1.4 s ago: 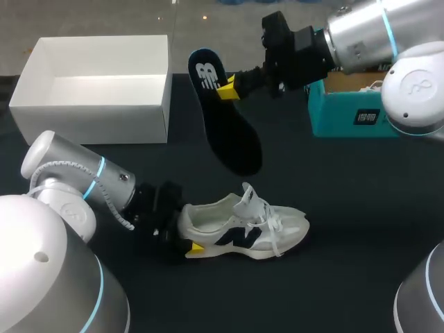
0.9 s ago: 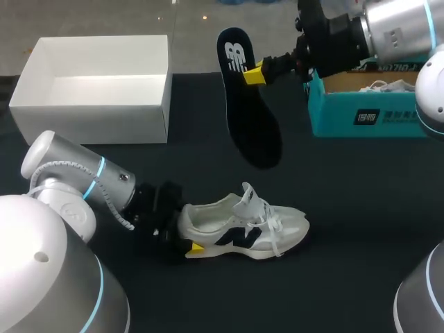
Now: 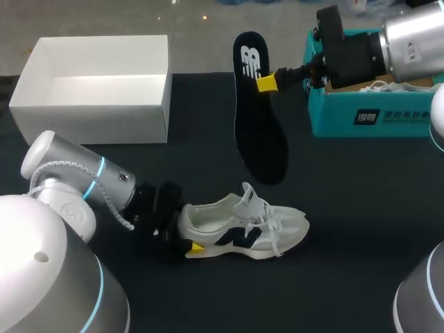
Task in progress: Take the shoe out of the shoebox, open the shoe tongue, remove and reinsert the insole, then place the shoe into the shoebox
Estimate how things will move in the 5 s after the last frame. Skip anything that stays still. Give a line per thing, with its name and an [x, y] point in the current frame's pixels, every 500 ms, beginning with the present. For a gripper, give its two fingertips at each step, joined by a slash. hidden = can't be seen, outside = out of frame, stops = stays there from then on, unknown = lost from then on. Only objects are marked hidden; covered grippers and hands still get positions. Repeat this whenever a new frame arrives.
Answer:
black and blue insole: [258, 111] [283, 104] [308, 98] [332, 91] [335, 116] [323, 144] [313, 154] stops
robot's right gripper: [258, 85]/[258, 85] [299, 64]/[299, 63] [330, 61]/[330, 61] [339, 62]/[339, 62] [346, 81]/[346, 81] [325, 119]/[325, 119] [318, 125]/[318, 124] stops

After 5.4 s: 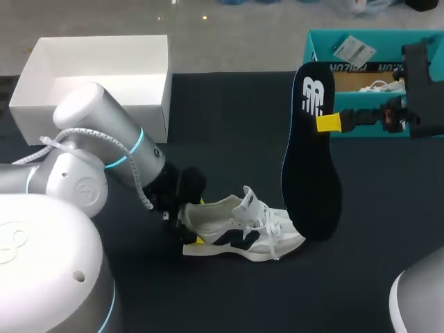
robot's left gripper: [203, 214]/[201, 243] [199, 211]/[196, 243] [194, 206]/[191, 236] [195, 205]/[193, 236] [192, 206]/[192, 236] [192, 206]/[190, 238] [193, 206]/[191, 239] [193, 206]/[192, 239] [203, 187]/[201, 220] [218, 183]/[214, 214] [231, 195]/[229, 210]

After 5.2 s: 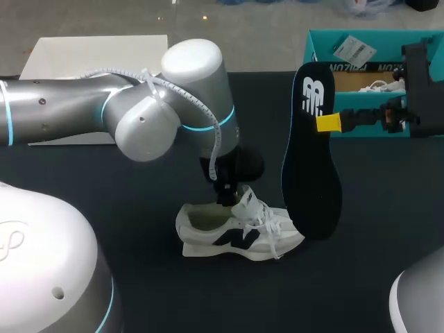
white sneaker: [241, 228] [241, 228] [234, 210] [233, 216] [232, 221] [227, 220] [222, 219] [220, 218] [225, 222] [232, 226] [232, 226]
robot's left gripper: [233, 202]/[233, 208] [233, 205]/[233, 207] [227, 191]/[226, 193] [227, 193]/[225, 194] [234, 196]/[232, 196] [230, 202]/[228, 201] [233, 198]/[230, 197] [233, 200]/[231, 199] [234, 203]/[232, 202] [248, 211]/[242, 208] [270, 197]/[237, 186]

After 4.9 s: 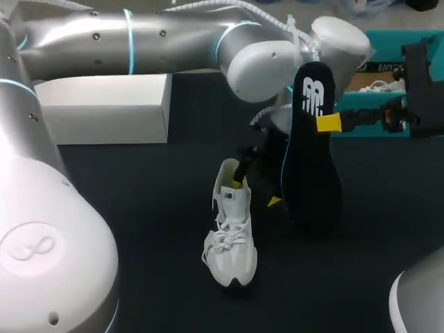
black and blue insole: [312, 155] [312, 152] [313, 140] [313, 121] [308, 110] [304, 99] [300, 92] [300, 92] [300, 92] [286, 107] [264, 115]
robot's left gripper: [266, 203]/[239, 193] [271, 167]/[233, 160] [261, 140]/[222, 136] [251, 137]/[217, 131] [244, 121]/[214, 127] [229, 104]/[209, 124] [226, 104]/[216, 125] [226, 105]/[216, 126] [224, 103]/[217, 126] [217, 104]/[219, 128] [219, 96]/[223, 122]
robot's right gripper: [318, 125]/[318, 125] [318, 125]/[318, 125] [324, 109]/[324, 109] [320, 88]/[321, 89] [318, 82]/[318, 82] [323, 70]/[323, 71] [316, 63]/[317, 63] [316, 63]/[317, 63] [317, 62]/[317, 63] [303, 77]/[303, 78] [280, 82]/[281, 83]

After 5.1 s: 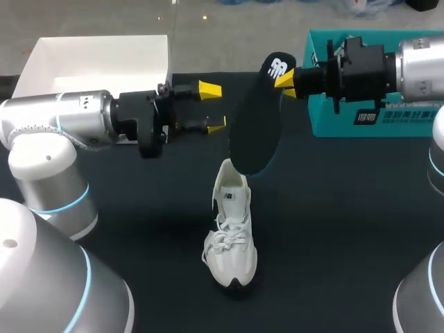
black and blue insole: [259, 116] [254, 118] [248, 120] [242, 122] [238, 122] [233, 123] [229, 122] [226, 118] [222, 112] [219, 100] [215, 95]
robot's left gripper: [221, 93]/[225, 120] [233, 93]/[237, 120] [236, 107]/[238, 120] [237, 114]/[237, 116] [233, 110]/[234, 112] [226, 106]/[226, 109] [223, 112]/[223, 114] [222, 110]/[222, 112] [216, 106]/[217, 109] [215, 103]/[216, 106] [210, 104]/[211, 107]
robot's right gripper: [275, 85]/[276, 86] [256, 94]/[257, 95] [253, 93]/[254, 94] [253, 90]/[254, 93] [264, 78]/[269, 105] [294, 93]/[298, 126] [304, 96]/[308, 130] stops

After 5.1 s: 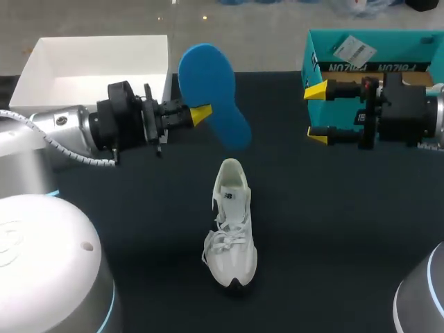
black and blue insole: [214, 95] [215, 99] [218, 110] [221, 121] [222, 126] [224, 141] [231, 148] [233, 150] [233, 152] [234, 149] [235, 146]
robot's left gripper: [210, 104]/[211, 107] [211, 108]/[211, 109] [211, 114]/[211, 114] [212, 115]/[211, 115] [214, 122]/[213, 121] [215, 133]/[214, 132] [224, 140]/[224, 138] [225, 143]/[224, 141] [225, 144]/[225, 142] [228, 143]/[227, 141] [230, 138]/[230, 136]
robot's right gripper: [305, 96]/[308, 130] [305, 96]/[308, 130] [305, 96]/[308, 130] [305, 96]/[308, 130] [305, 96]/[308, 130] [304, 96]/[308, 130] [302, 99]/[305, 132] [282, 124]/[289, 153] [293, 105]/[314, 127] [291, 111]/[327, 116] [281, 126]/[325, 126]

